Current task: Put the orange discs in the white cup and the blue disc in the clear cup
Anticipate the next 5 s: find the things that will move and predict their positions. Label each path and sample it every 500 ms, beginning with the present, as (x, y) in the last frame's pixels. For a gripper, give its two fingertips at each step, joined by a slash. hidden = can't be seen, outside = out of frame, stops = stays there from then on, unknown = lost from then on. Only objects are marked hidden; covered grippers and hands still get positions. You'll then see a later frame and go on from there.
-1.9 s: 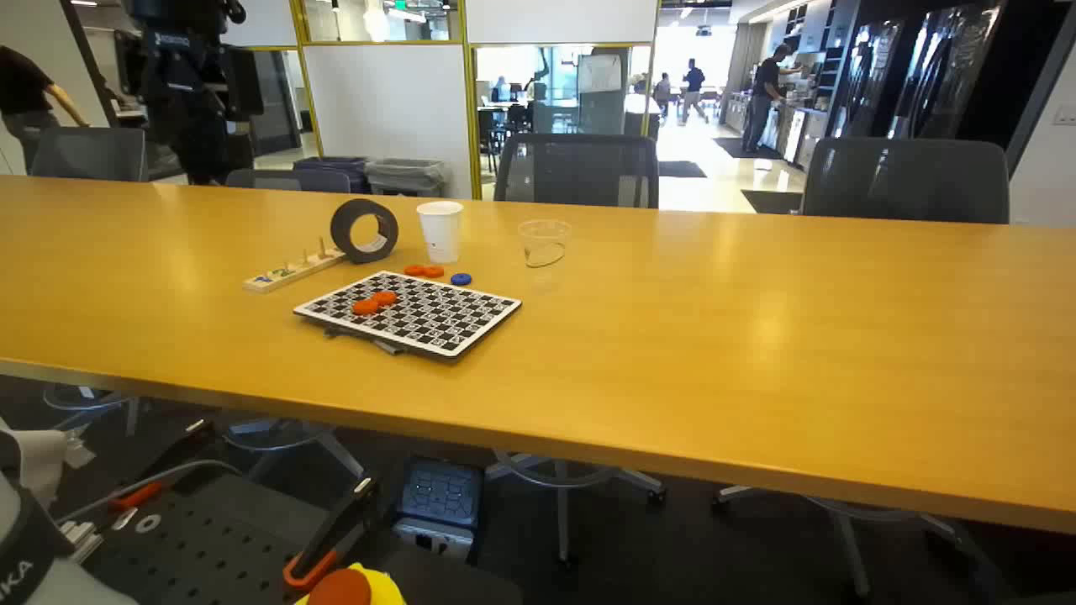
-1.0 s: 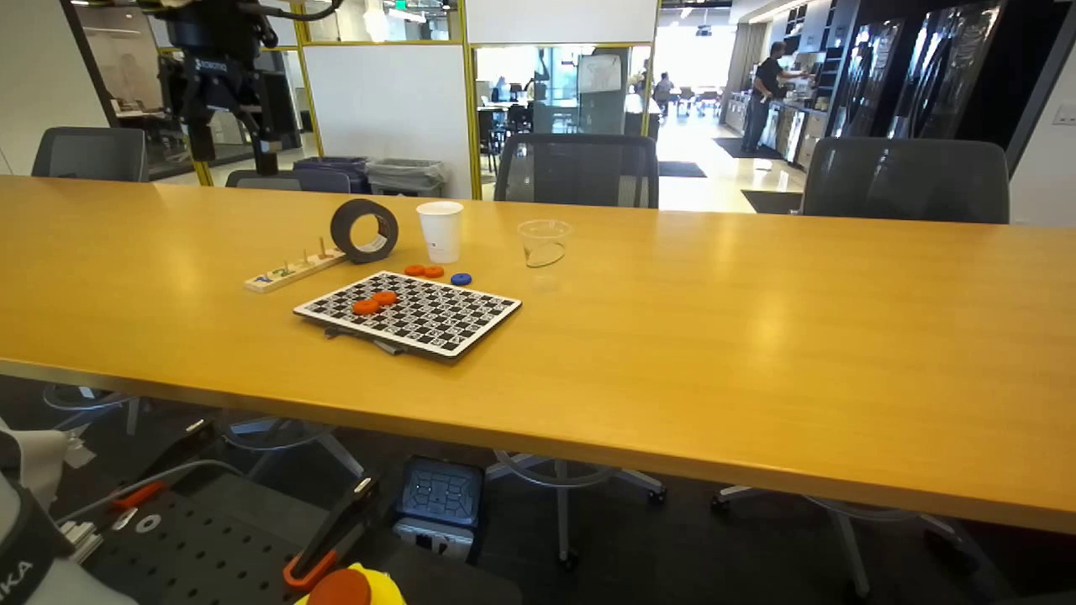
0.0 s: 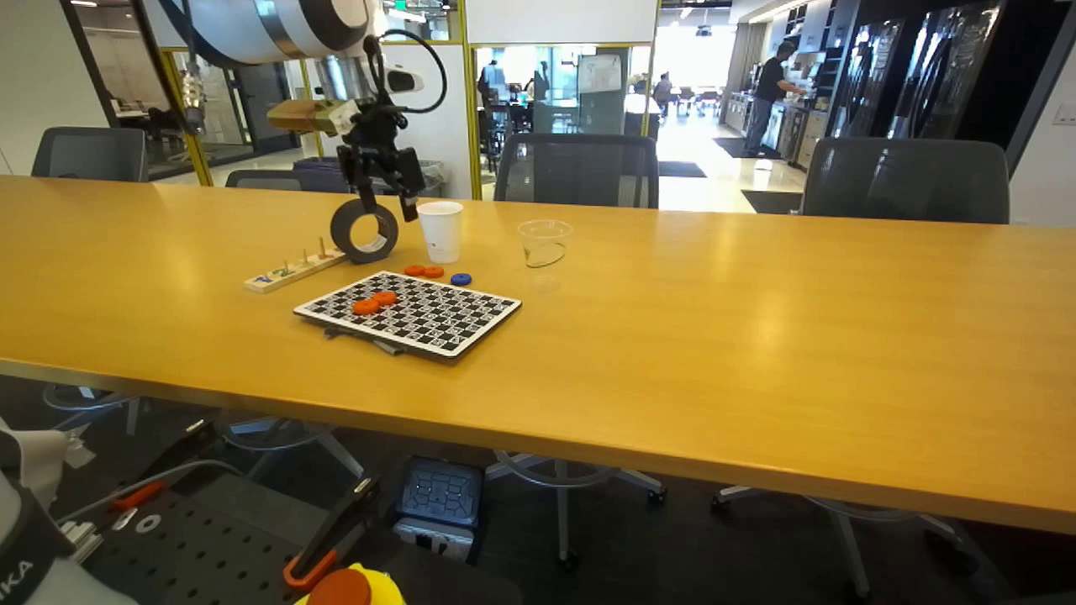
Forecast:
blue disc: (461, 279) (461, 279) (461, 279) (461, 279) (461, 279) (461, 279) (464, 280) (468, 261) (481, 210) (512, 197) (531, 215)
gripper: (410, 218)/(372, 212) (455, 241)/(420, 232) (475, 263)/(440, 254) (479, 272)/(444, 262) (485, 279)/(449, 268) (486, 283)/(450, 273) (479, 285)/(461, 279) (478, 277)/(461, 272) (492, 209)/(475, 205) (527, 195)/(510, 192) (546, 220)/(530, 216)

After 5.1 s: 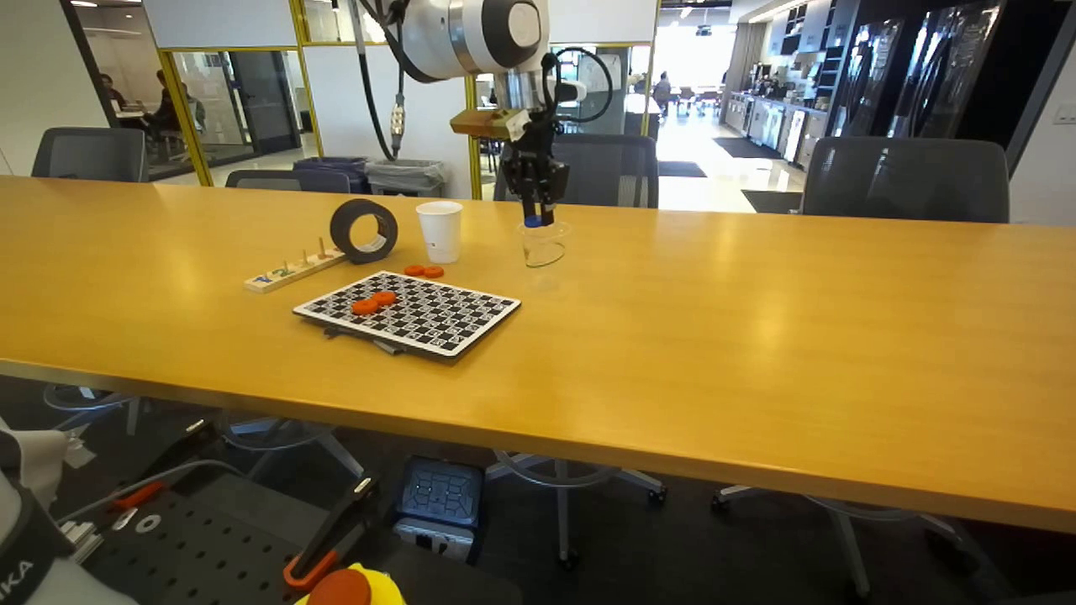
blue disc: (535, 220) (539, 246) (541, 275) stops
gripper: (548, 225)/(532, 221) (553, 228)/(538, 224) (558, 218)/(525, 211) (511, 196)/(469, 196) (471, 217)/(423, 221) (461, 241)/(413, 249) (468, 252)/(423, 262) (468, 254)/(425, 265) (464, 260)/(422, 271) stops

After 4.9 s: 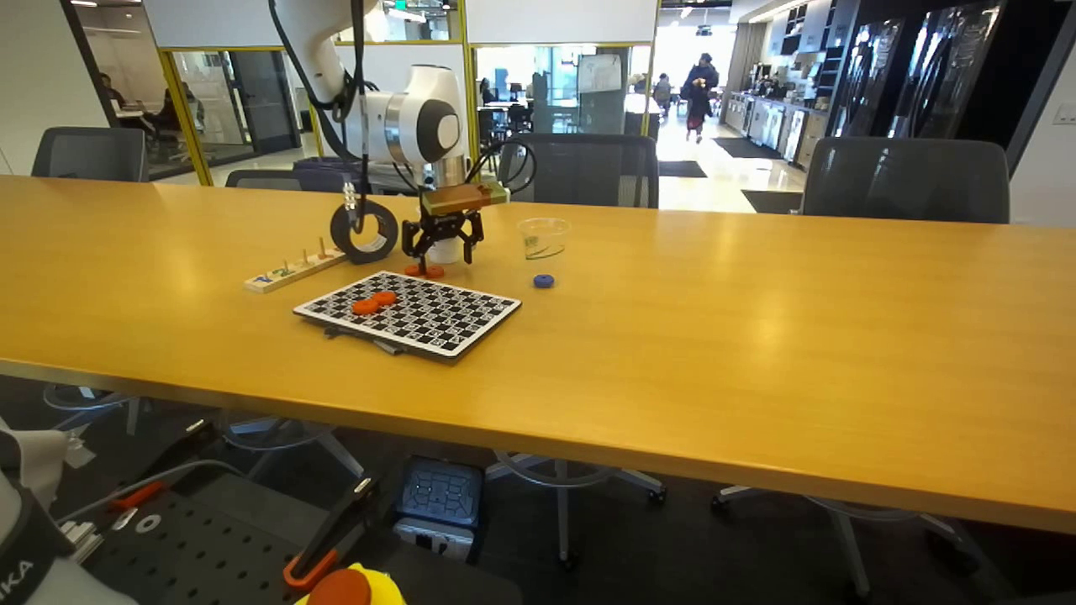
orange disc: (432, 271) (434, 271) (435, 271) (438, 270) (446, 268) (450, 267) (463, 239) (455, 193) (450, 194) (445, 196) (441, 197)
gripper: (466, 263)/(425, 274) (468, 267)/(427, 277) (468, 266)/(427, 276) (466, 266)/(427, 276) (456, 268)/(437, 273) (460, 268)/(441, 273) (476, 238)/(457, 244) (466, 191)/(447, 198) (443, 187)/(423, 192) (444, 195)/(425, 200) (451, 198)/(433, 202)

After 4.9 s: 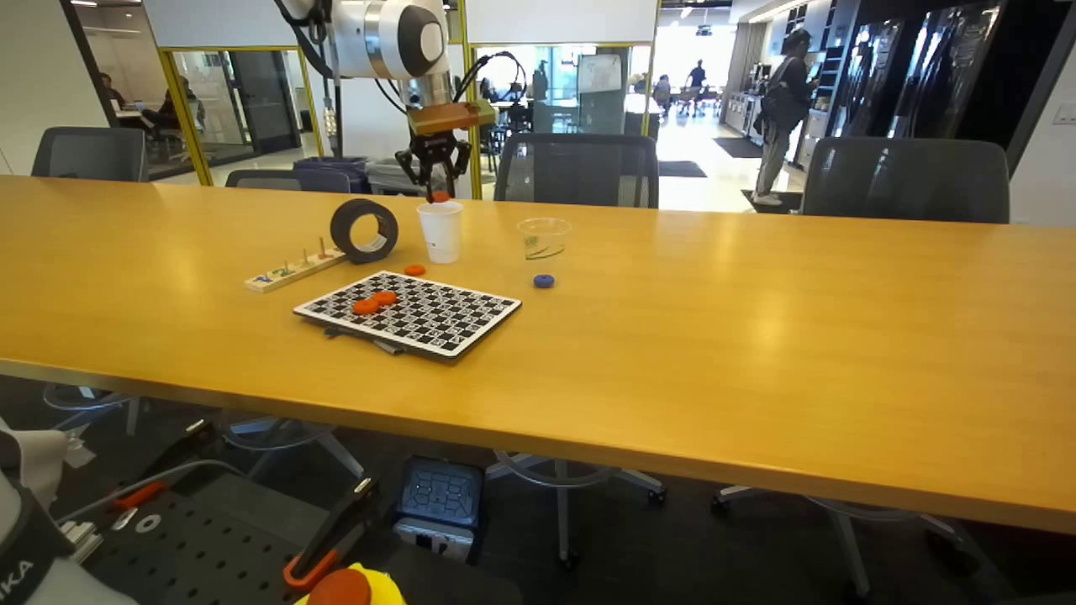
gripper: (451, 197)/(432, 202) (460, 196)/(424, 204) (446, 197)/(400, 200) (413, 215)/(368, 213) (414, 247)/(374, 242) (425, 267)/(387, 259) (426, 273)/(389, 264) (429, 271)/(393, 262) (432, 272)/(397, 263) (431, 274)/(409, 269) (429, 276)/(413, 272)

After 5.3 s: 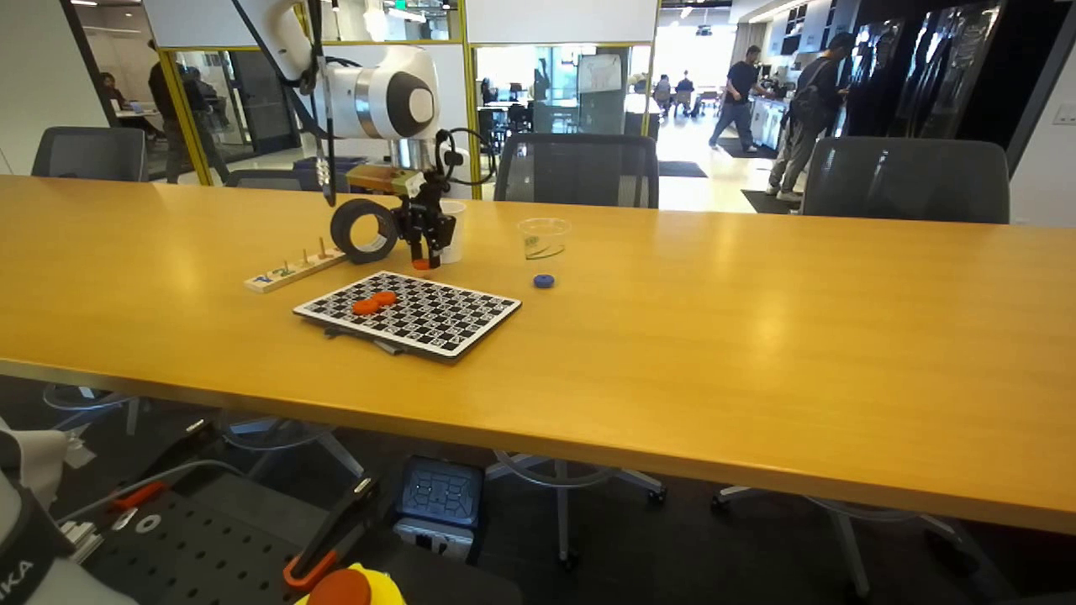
orange disc: (422, 264) (430, 217) (432, 206) (434, 197) hidden hidden hidden hidden hidden hidden hidden
gripper: (435, 267)/(419, 263) (442, 220)/(427, 217) (445, 197)/(430, 194) (447, 200)/(432, 196) (453, 204)/(438, 200) (463, 204)/(439, 196) (454, 209)/(422, 201) (432, 242)/(399, 234) (422, 280)/(384, 272) (423, 292)/(380, 285) (414, 298)/(369, 289)

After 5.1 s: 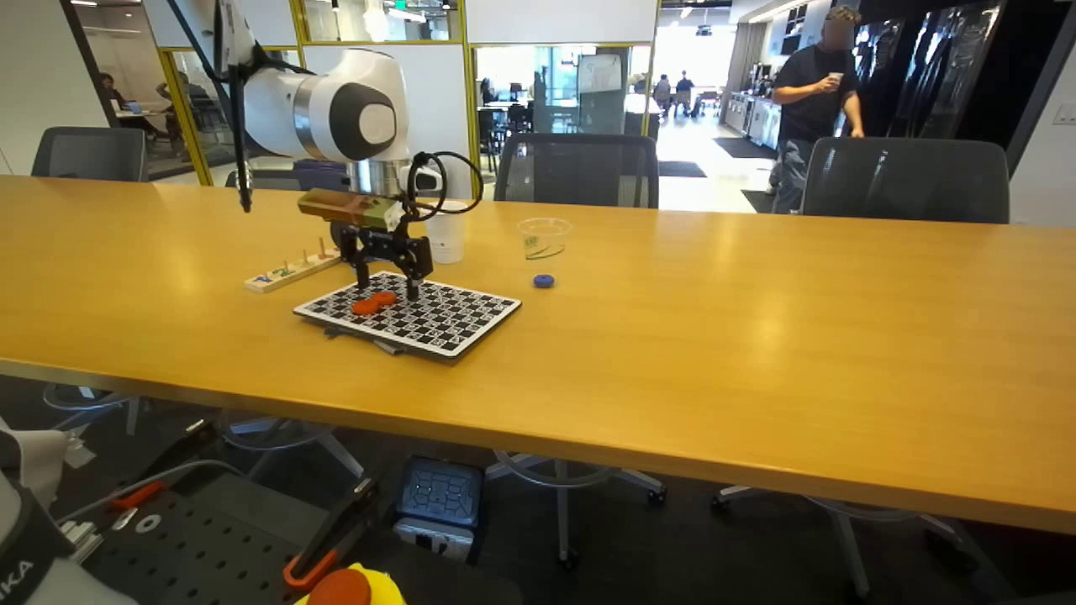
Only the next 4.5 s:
orange disc: (383, 299) (383, 299) (383, 299) (385, 298) (396, 284) (426, 238) (439, 212) (443, 201) hidden hidden
gripper: (412, 298)/(366, 289) (407, 299)/(361, 289) (405, 301)/(359, 291) (397, 302)/(375, 297) (406, 295)/(386, 291) (440, 234)/(421, 231) (455, 204)/(436, 202) (455, 203)/(437, 200) (459, 202)/(434, 199) (460, 206)/(421, 202)

